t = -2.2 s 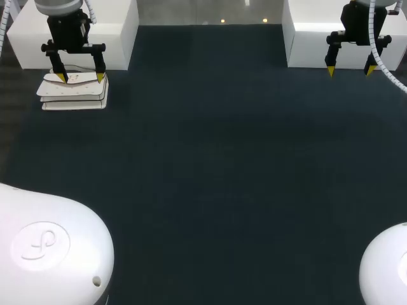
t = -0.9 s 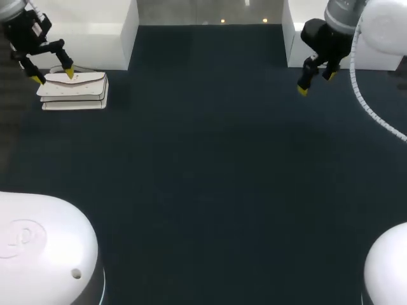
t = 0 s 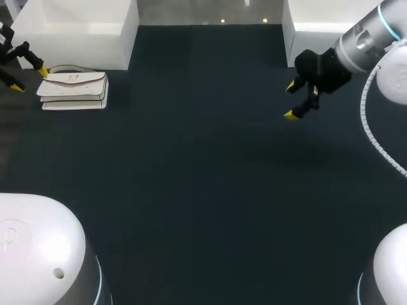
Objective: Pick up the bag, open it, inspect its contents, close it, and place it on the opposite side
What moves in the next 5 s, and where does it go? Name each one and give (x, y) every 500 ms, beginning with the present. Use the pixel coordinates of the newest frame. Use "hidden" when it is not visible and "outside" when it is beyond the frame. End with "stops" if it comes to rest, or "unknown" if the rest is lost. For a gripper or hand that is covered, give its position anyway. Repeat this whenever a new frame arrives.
white handbag: (74, 90) (74, 90) (74, 90) (74, 90) (74, 90) (74, 90) (74, 90) (74, 90) (77, 92) (89, 98) (103, 104)
robot's left gripper: (32, 79) (35, 79) (25, 78) (18, 80) (17, 83) (27, 86) (31, 84) (38, 83) (43, 84) (62, 91) (73, 94)
robot's right gripper: (291, 101) (282, 104) (268, 106) (262, 105) stops

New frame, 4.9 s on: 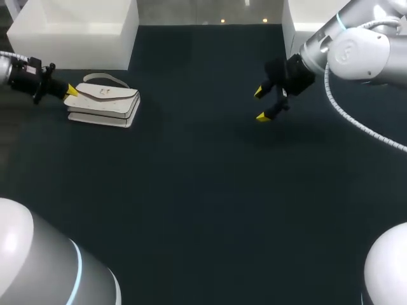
white handbag: (102, 104) (103, 104) (118, 107) (144, 112) (163, 113) (170, 112) (176, 111) (179, 112) (179, 112) (181, 113) (197, 115)
robot's left gripper: (73, 94) (73, 94) (87, 97) (113, 104) (135, 106) (141, 106) (147, 105) (143, 105) (146, 105) (149, 105) (165, 107)

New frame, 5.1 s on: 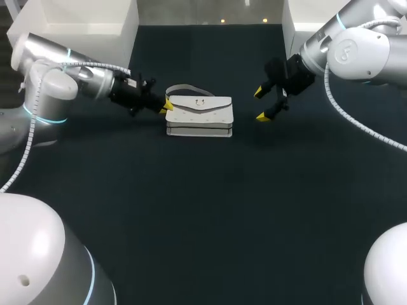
robot's left gripper: (168, 107) (174, 110) (174, 108) (162, 97) (151, 84) (149, 80) (149, 78) (154, 67) (158, 71) (163, 76) (166, 83)
robot's right gripper: (260, 105) (260, 105) (260, 105) (259, 101) (248, 98) (242, 101) (241, 104) (228, 111) (229, 120) (229, 119) (227, 117)

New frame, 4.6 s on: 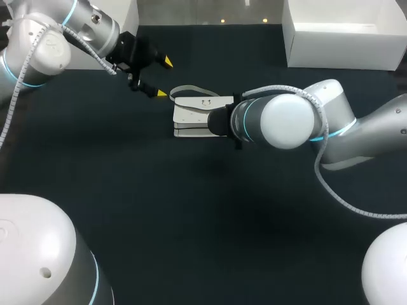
robot's left gripper: (165, 78) (166, 83) (167, 84) (173, 89) (176, 92) (184, 104) (187, 107) (189, 104) (190, 93) (190, 84) (189, 91)

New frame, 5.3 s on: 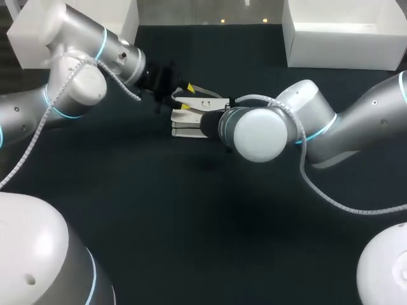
white handbag: (205, 116) (205, 116) (205, 116) (205, 115) (204, 113) (204, 112) (204, 114) (204, 112) (204, 111) (204, 110) (204, 107)
robot's left gripper: (188, 97) (191, 103) (192, 104) (195, 103) (193, 89) (190, 81) (191, 89) (194, 88) stops

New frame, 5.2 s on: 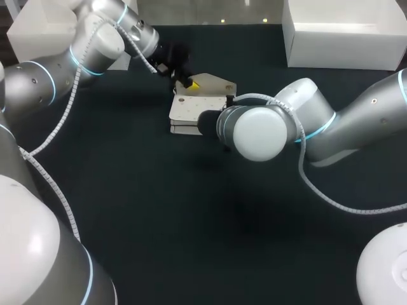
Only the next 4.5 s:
white handbag: (203, 106) (203, 98) (202, 93) stops
robot's left gripper: (195, 83) (194, 71) (192, 61) (190, 58) (191, 59) stops
robot's right gripper: (223, 120) (226, 110) (228, 97) (229, 88) (227, 82) (223, 75) (219, 80) (219, 92) (221, 87) (217, 92)

